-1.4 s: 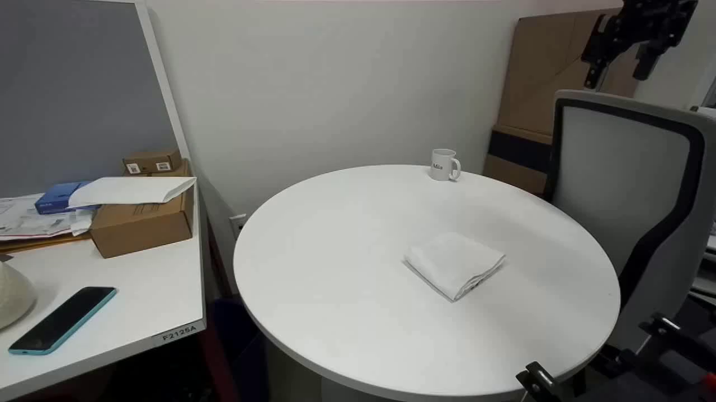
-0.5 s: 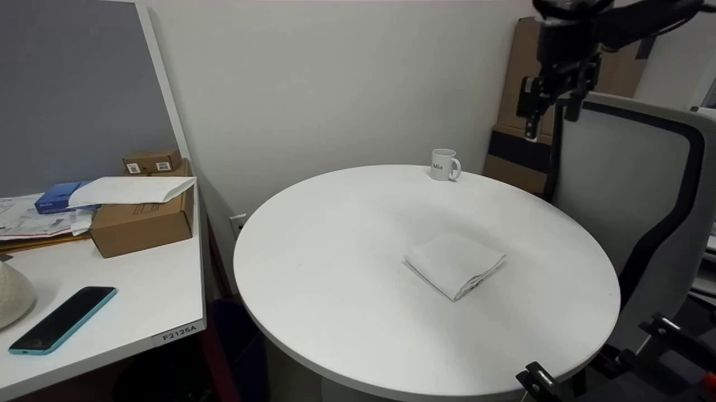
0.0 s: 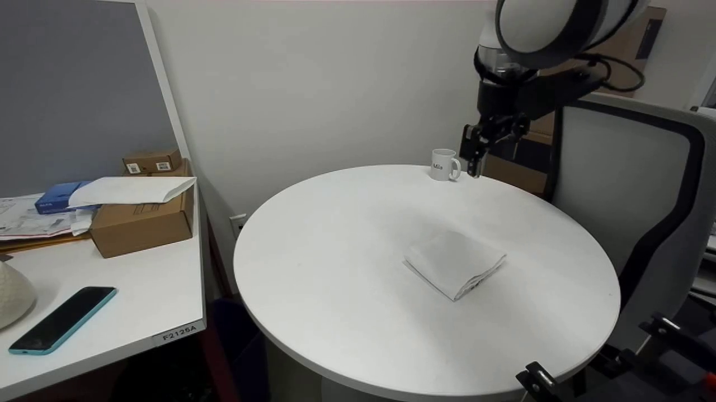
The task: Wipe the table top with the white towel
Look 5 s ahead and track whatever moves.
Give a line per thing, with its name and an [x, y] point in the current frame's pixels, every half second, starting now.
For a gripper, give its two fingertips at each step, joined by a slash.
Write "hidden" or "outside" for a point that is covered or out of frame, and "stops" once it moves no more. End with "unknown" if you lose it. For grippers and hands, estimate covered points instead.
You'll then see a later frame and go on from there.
folded white towel: [454, 264] [454, 264] [454, 264] [454, 264] [455, 264] [454, 266] [451, 272] [448, 273] [447, 276] [430, 275] [423, 253]
gripper: [506, 158]/[474, 175] [484, 204]/[455, 222] [468, 227]/[441, 245] [463, 251]/[437, 269] [461, 257]/[446, 268] [456, 264]/[455, 265] [450, 273]/[449, 274] [450, 265]/[447, 268] [450, 269]/[449, 270] [431, 274]/[430, 275] [420, 252]/[418, 254]

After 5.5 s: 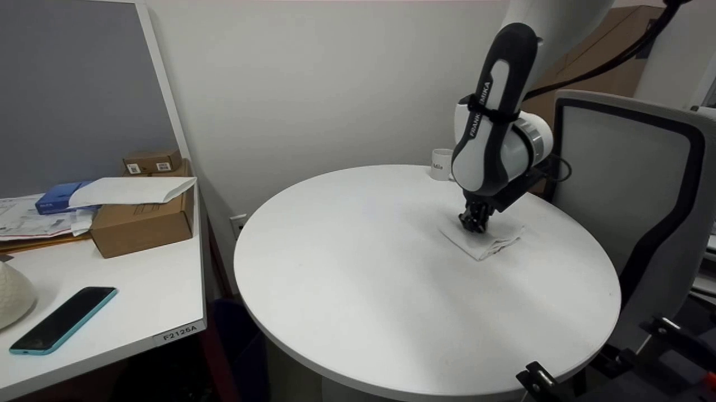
folded white towel: [481, 232] [520, 243] [472, 261] [413, 250] [416, 226] [486, 220] [498, 239] [466, 271] [395, 315] [365, 321] [421, 269]
gripper: [480, 232]/[479, 233] [524, 241]/[522, 243] [472, 259]/[470, 260] [414, 249]/[412, 250] [418, 226]/[416, 227] [488, 220]/[487, 221] [513, 236]/[512, 238] [467, 264]/[466, 266] [393, 306]/[393, 309] [354, 318]/[353, 321] [430, 259]/[429, 261]

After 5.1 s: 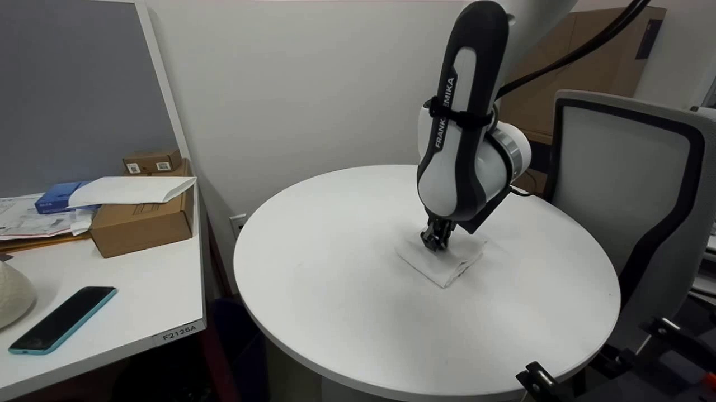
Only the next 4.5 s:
folded white towel: [441, 252] [441, 232] [397, 229] [346, 257] [345, 291] [429, 285] [503, 277] [513, 266] [489, 262] [483, 262]
gripper: [441, 249]/[440, 250] [451, 229]/[450, 230] [394, 220]/[393, 221] [338, 248]/[337, 249] [324, 296]/[324, 299] [427, 277]/[426, 279] [508, 271]/[507, 273] [510, 261]/[508, 262] [488, 253]/[475, 258] [525, 229]/[492, 238]

